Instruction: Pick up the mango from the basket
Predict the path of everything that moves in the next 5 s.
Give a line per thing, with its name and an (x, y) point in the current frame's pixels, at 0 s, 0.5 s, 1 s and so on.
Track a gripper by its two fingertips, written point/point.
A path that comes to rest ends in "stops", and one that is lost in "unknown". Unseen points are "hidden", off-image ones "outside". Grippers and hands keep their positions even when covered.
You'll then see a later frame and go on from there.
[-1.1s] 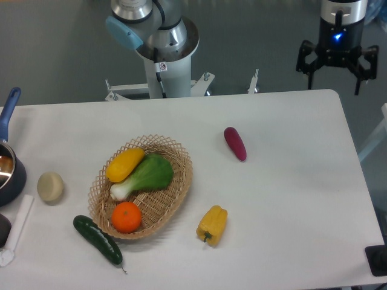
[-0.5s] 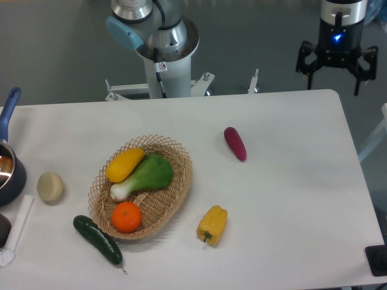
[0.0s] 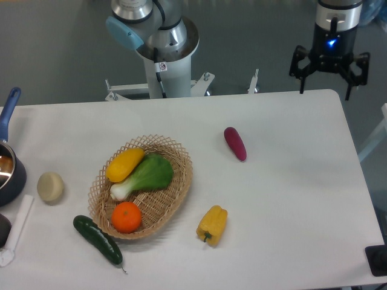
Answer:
gripper: (350, 94)/(307, 89) (335, 102)/(294, 97) (307, 114)/(269, 107) (257, 131)/(223, 118) (208, 151)/(176, 136) (162, 168)/(131, 151) (145, 175)/(117, 156) (144, 176)/(116, 159) (140, 177)/(113, 159) (138, 175)/(112, 158) (133, 173)/(117, 163)

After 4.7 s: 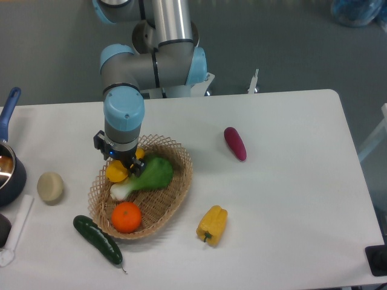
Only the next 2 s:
yellow mango: (125, 164) (131, 167) (138, 169) (195, 163) (267, 151)
gripper: (136, 175)/(114, 160) (132, 173)/(120, 165) (141, 175)/(129, 167) (205, 165)/(190, 160) (287, 150)/(270, 146)

